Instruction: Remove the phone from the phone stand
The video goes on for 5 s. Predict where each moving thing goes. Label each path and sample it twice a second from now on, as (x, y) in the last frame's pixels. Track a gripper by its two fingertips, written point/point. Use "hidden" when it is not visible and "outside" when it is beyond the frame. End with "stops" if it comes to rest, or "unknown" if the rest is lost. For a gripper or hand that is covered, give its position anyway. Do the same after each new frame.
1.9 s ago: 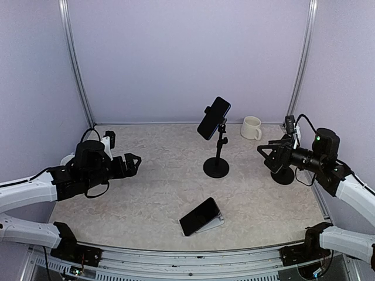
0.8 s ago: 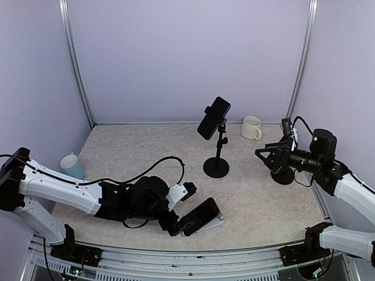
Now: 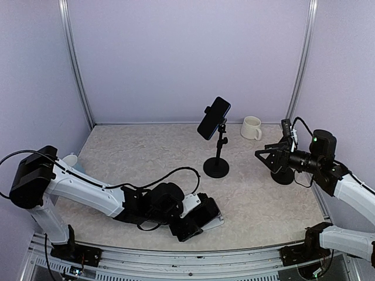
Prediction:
black phone: (200, 217) (200, 216) (198, 210) (179, 176) (138, 164) (118, 170) (116, 181) (117, 185) stops
robot's left gripper: (190, 210)/(201, 232) (193, 211)/(202, 228) (192, 206)/(201, 222) (177, 178)/(189, 190) (128, 165)/(143, 166) (109, 172)/(124, 172) (108, 184)/(124, 185) (107, 188)/(126, 189) (111, 173)/(131, 176) (151, 164)/(168, 180) (183, 196)/(194, 218)

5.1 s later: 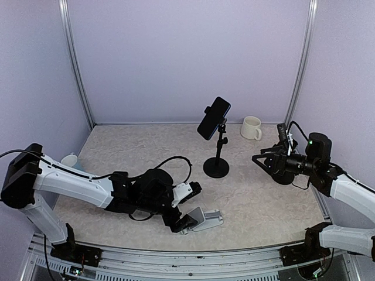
white folding phone stand: (200, 221) (200, 221) (200, 221) (182, 194) (160, 166) (129, 150) (126, 154) stops
robot's left gripper: (186, 202)/(196, 224) (195, 208)/(204, 229) (199, 209)/(205, 225) (189, 200)/(197, 214) (146, 153)/(160, 158) (121, 146)/(135, 145) (118, 149)/(132, 149) (119, 148)/(132, 148) (117, 149)/(134, 149) (109, 126)/(129, 124) (97, 113)/(118, 108)
robot's right gripper: (253, 158)/(261, 152) (253, 158)/(261, 152) (253, 159)/(261, 153) (253, 159)/(261, 153) (253, 159)/(261, 153) (252, 159)/(260, 153) (252, 158)/(260, 152) (251, 158)/(259, 152) (251, 155)/(259, 149) (248, 149)/(257, 145) (234, 129)/(243, 129)

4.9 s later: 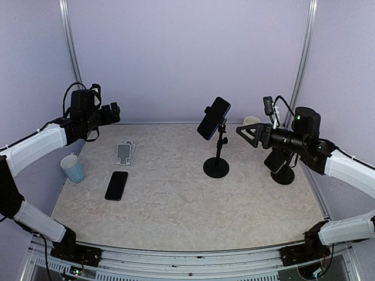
blue-edged phone: (214, 118) (214, 118) (214, 118) (214, 118) (214, 118) (213, 120) (212, 124) (202, 133) (195, 138) stops
tall black phone stand: (217, 146) (217, 146) (217, 146) (217, 146) (217, 146) (216, 148) (216, 153) (206, 162) (198, 168) stops
robot's left gripper: (98, 114)/(119, 109) (105, 122)/(127, 118) (109, 125)/(132, 121) (108, 128)/(131, 124) (109, 128)/(132, 125) (114, 128)/(137, 127) (131, 123)/(153, 125) (164, 134)/(187, 142) (176, 142)/(197, 153) (181, 147)/(202, 158) (182, 142)/(202, 153)
robot's right gripper: (236, 130)/(246, 129) (220, 130)/(230, 132) (217, 121)/(225, 124) (216, 121)/(222, 124) (217, 120)/(221, 122) (217, 121)/(221, 123) (217, 125)/(221, 126) (207, 135)/(211, 136) (200, 140)/(203, 141) stops

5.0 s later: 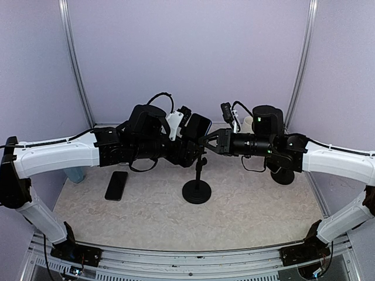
blue-edged phone: (194, 139) (194, 139) (194, 139) (192, 139) (189, 139) (197, 144) (188, 130) (163, 146) (161, 185) (165, 192) (166, 195)
tall black phone stand: (197, 170) (196, 170) (196, 170) (196, 170) (196, 170) (197, 170) (198, 169) (201, 167) (205, 166) stops
robot's left gripper: (182, 142)/(202, 152) (181, 141)/(201, 151) (186, 145)/(201, 154) (185, 145)/(201, 153) (184, 145)/(198, 152) (194, 153)/(206, 162) (196, 148)/(208, 158) (156, 158)/(174, 158) (151, 190)/(170, 189) (155, 198)/(173, 198) (157, 200)/(175, 200)
robot's right gripper: (199, 141)/(202, 142) (199, 141)/(202, 142) (199, 141)/(202, 142) (199, 141)/(203, 142) (201, 142)/(205, 143) (202, 144)/(205, 144) (203, 142)/(206, 143) (204, 141)/(208, 141) (207, 140)/(211, 141) stops

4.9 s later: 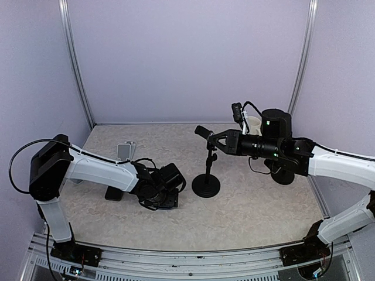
tall black phone stand: (207, 164) (207, 164) (207, 164) (207, 164) (207, 164) (208, 163) (208, 161) (203, 153) (191, 140) (174, 137) (168, 137)
robot's left gripper: (157, 200)/(175, 200) (155, 199)/(179, 199) (161, 164)/(183, 167) (182, 132)/(199, 138) (194, 125)/(205, 128) (199, 129)/(201, 129) (196, 126)/(198, 126) (194, 118)/(195, 119) (181, 105)/(183, 106) (161, 105)/(162, 105) (151, 104)/(157, 105)
robot's right gripper: (210, 139)/(214, 139) (210, 138)/(214, 139) (210, 138)/(214, 139) (210, 138)/(214, 139) (210, 138)/(214, 139) (211, 137)/(215, 138) (209, 133)/(217, 135) (211, 127)/(223, 131) (214, 127)/(227, 131) stops

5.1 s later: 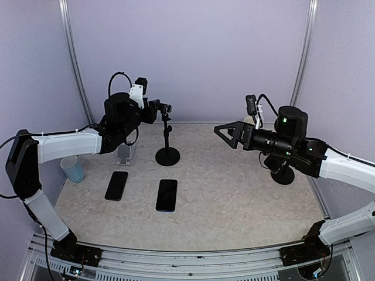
silver-edged black phone: (281, 153) (281, 153) (281, 153) (281, 153) (281, 153) (281, 153) (281, 153) (278, 153) (266, 155) (244, 159) (229, 164)
short black phone stand: (282, 167) (282, 167) (282, 167) (282, 167) (282, 167) (282, 167) (282, 167) (280, 168) (268, 170) (246, 174) (235, 177)
robot's left gripper: (147, 100)/(159, 102) (135, 92)/(158, 94) (132, 106)/(154, 108) (134, 110)/(156, 112) (136, 111)/(158, 114) (137, 112)/(159, 115) (138, 114)/(160, 118) (138, 117)/(159, 120) (152, 130)/(172, 137) (190, 163)/(210, 175) (209, 168)/(228, 180)
robot's right gripper: (215, 129)/(229, 131) (245, 126)/(258, 130) (284, 136)/(296, 145) (285, 156)/(294, 166) (285, 157)/(290, 163) (284, 156)/(289, 160) (285, 155)/(288, 157) (284, 154)/(286, 156) (271, 156)/(273, 157) (249, 160)/(251, 161) (233, 165)/(236, 167)

